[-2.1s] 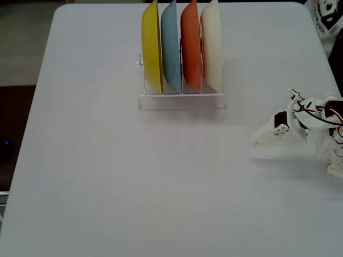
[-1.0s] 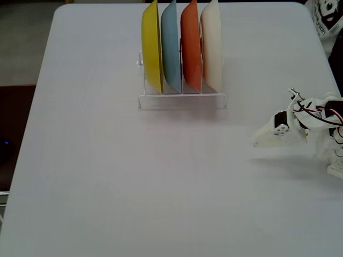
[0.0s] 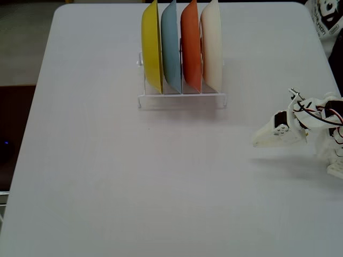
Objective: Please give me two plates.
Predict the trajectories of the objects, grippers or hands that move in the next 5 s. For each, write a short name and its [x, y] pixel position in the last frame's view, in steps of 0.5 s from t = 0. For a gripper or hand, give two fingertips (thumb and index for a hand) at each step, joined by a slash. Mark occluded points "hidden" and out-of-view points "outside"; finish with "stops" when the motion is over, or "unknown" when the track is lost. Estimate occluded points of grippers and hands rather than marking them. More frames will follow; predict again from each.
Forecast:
white plate: [212, 46] [212, 46] [212, 46] [212, 46] [212, 46] [212, 46] [213, 46] [214, 45] [222, 40] [235, 33] [257, 28]
gripper: [253, 141]/[253, 140] [253, 141]/[253, 140] [251, 132]/[251, 132] [254, 86]/[254, 85] [256, 49]/[251, 36] [237, 38]/[224, 24] [224, 38]/[207, 25] [219, 40]/[206, 30] [227, 29]/[226, 28] [245, 3]/[244, 3] outside

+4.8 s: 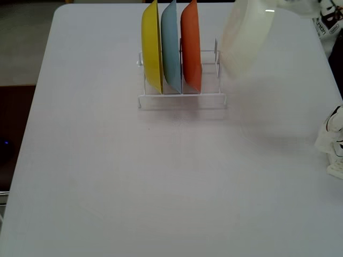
white plate: [250, 28] [273, 27] [256, 48] [226, 56] [186, 64] [174, 76] [133, 93] [76, 113] [19, 133] hidden hidden
gripper: outside outside [281, 0]/outside [268, 3]/[269, 2] [236, 16]/[236, 15] [220, 30]/[221, 29] [214, 38]/[214, 37] [204, 50]/[221, 36] [213, 45]/[227, 26] [221, 44]/[221, 44] [221, 31]/[212, 19]

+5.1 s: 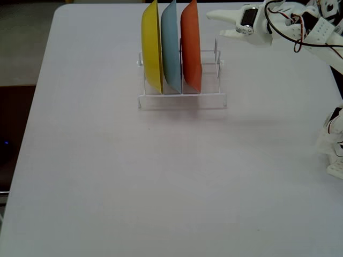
orange plate: [191, 46] [191, 46] [199, 36] [206, 27] [215, 22] [230, 33] [236, 48] [198, 74] [148, 93] [136, 87] [133, 83]
human hand: outside outside outside outside outside outside outside outside outside [77, 77]/[81, 107] [70, 71]/[76, 108]
gripper: [220, 32]/[209, 18] [210, 36]/[193, 24] [201, 28]/[194, 24] [211, 11]/[211, 11] outside outside outside [220, 38]/[220, 38] [184, 49]/[185, 48] [185, 41]/[186, 40] [186, 38]/[186, 38]

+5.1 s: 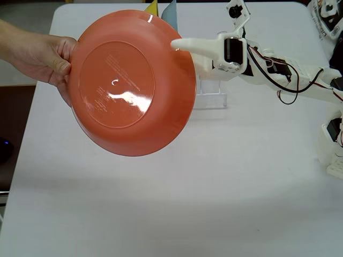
orange plate: [132, 83] [117, 88] hidden hidden hidden hidden hidden hidden hidden hidden hidden
human hand: [69, 70]/[75, 109] [58, 78]/[63, 110] outside outside outside outside outside outside outside outside outside
gripper: [184, 38]/[189, 35] [186, 44]/[202, 30] [212, 52]/[217, 30] [237, 89]/[234, 67] [252, 124]/[245, 107] [249, 131]/[241, 115] [250, 138]/[243, 126] [247, 136]/[247, 136] [248, 136]/[248, 136] [250, 138]/[250, 138] [254, 141]/[254, 141]

